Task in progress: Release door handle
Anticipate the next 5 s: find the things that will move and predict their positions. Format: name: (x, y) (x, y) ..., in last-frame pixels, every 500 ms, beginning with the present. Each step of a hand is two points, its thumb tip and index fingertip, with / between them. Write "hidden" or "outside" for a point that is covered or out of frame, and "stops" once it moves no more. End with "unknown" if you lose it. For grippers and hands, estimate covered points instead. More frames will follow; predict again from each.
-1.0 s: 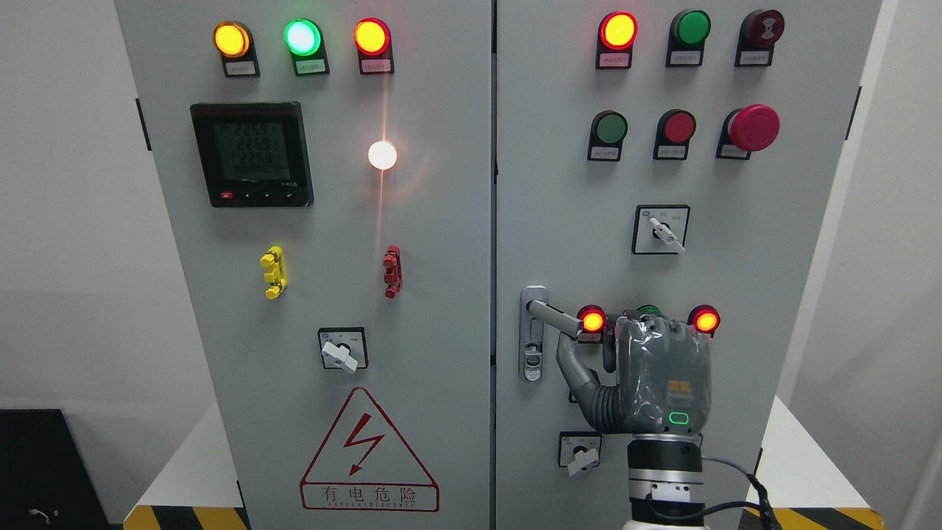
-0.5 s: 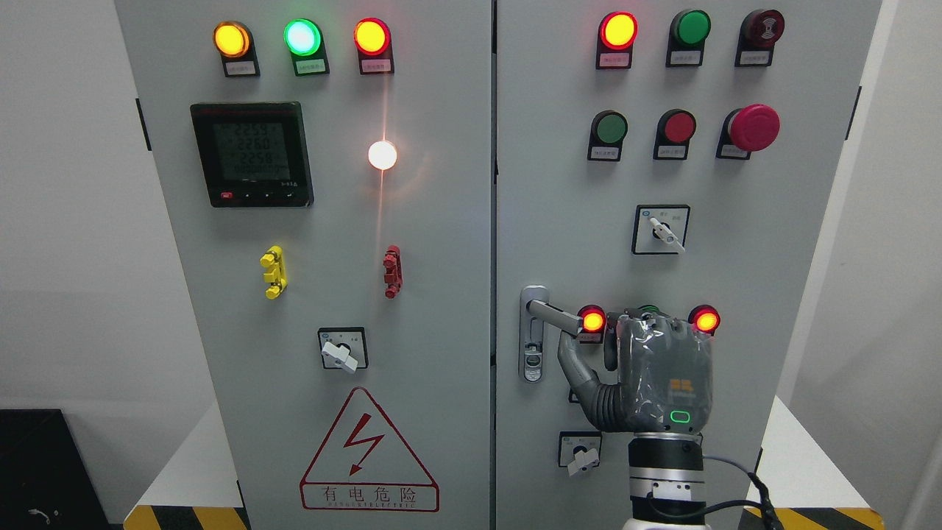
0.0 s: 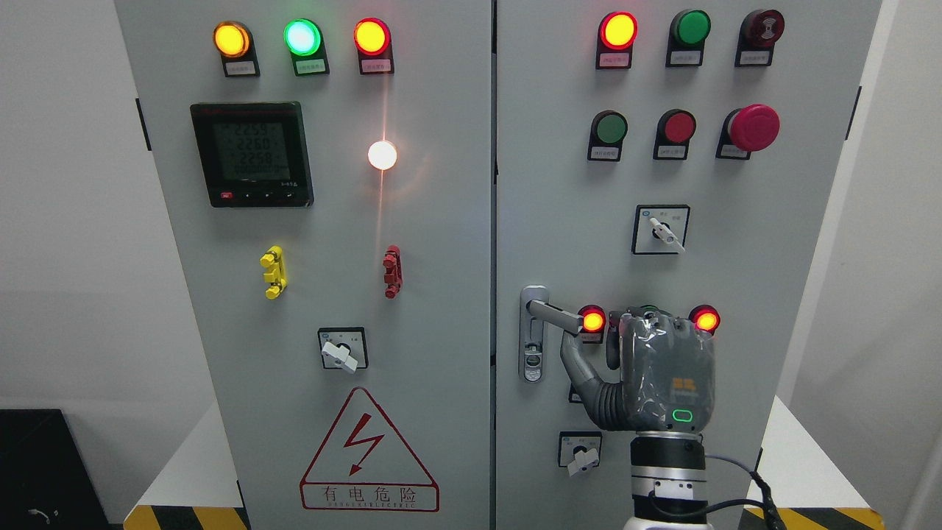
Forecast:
gray five-fingered robot hand: (568, 331)/(612, 365) (568, 331)/(614, 364) (568, 330)/(614, 364) (568, 328)/(614, 362) (570, 327)/(614, 362) (570, 327)/(615, 362) (570, 327)/(615, 362) (569, 331)/(613, 368) (570, 342)/(613, 379) (573, 365)/(614, 397) (581, 405)/(616, 418)

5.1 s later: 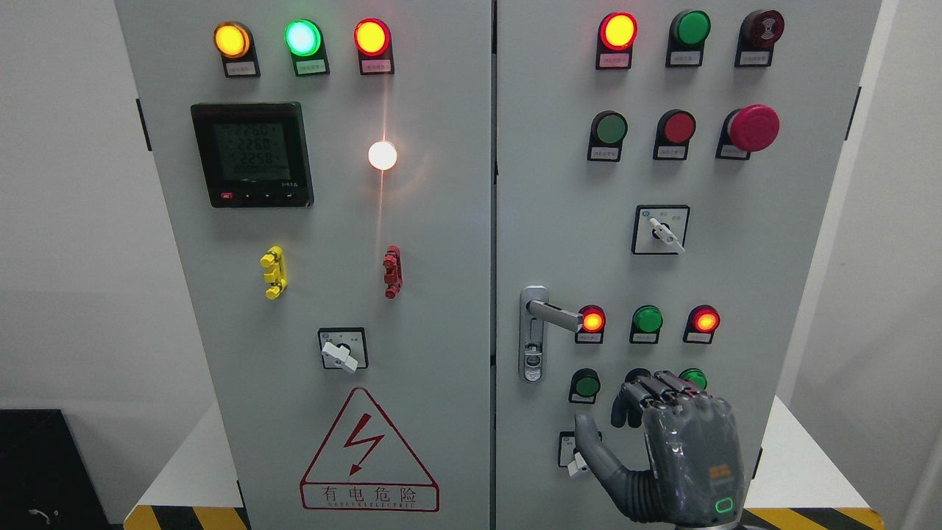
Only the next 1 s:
gray five-fingered robot hand: (583, 414)/(617, 423) (612, 428)/(633, 390) (621, 443)/(655, 355)

